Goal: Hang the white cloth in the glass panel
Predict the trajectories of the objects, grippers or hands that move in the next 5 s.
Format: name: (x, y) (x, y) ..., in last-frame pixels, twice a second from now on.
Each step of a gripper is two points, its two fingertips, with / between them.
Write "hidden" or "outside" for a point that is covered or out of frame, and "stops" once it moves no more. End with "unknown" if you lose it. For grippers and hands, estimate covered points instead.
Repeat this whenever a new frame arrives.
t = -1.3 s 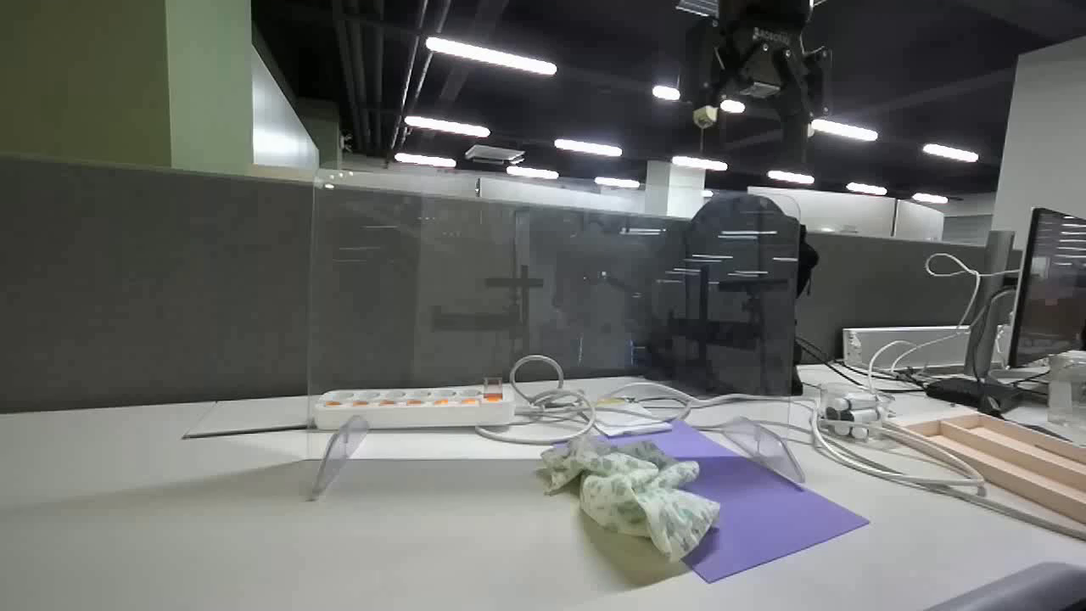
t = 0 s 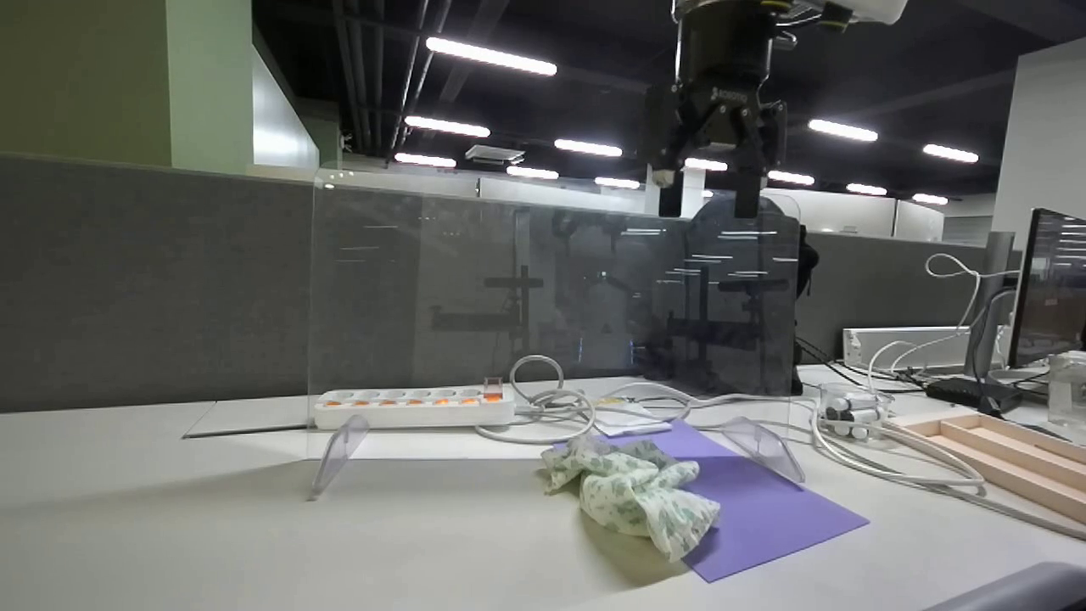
white cloth with green pattern: (635, 496) (635, 496) (635, 496) (635, 496) (635, 496) (635, 496) (635, 496) (635, 497) (632, 497) (615, 481) (555, 409)
gripper: (740, 217)/(672, 216) (731, 323)/(652, 332) (751, 389)/(667, 398) (740, 385)/(658, 394) (722, 409)/(644, 423) (715, 456)/(635, 473) (687, 480)/(606, 494) (653, 498)/(603, 507) (625, 499)/(618, 500) (599, 451)/(598, 451) (558, 336)/(557, 336)

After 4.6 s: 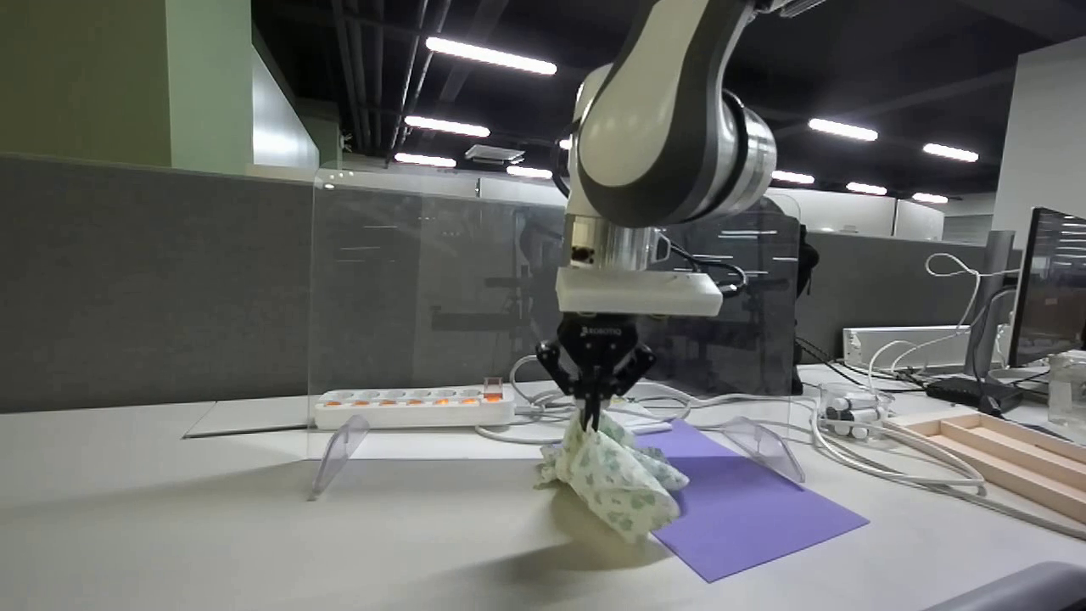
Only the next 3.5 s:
white cloth with green pattern: (611, 477) (541, 393) (553, 363) (528, 319) (539, 248) (546, 191) (562, 214) (562, 217)
gripper: (590, 430)/(589, 430) (554, 312)/(553, 312) (554, 271)/(553, 271) (531, 231)/(530, 230) (531, 160)/(531, 159) (546, 112)/(545, 111) (568, 154)/(567, 154) (561, 183)/(559, 182)

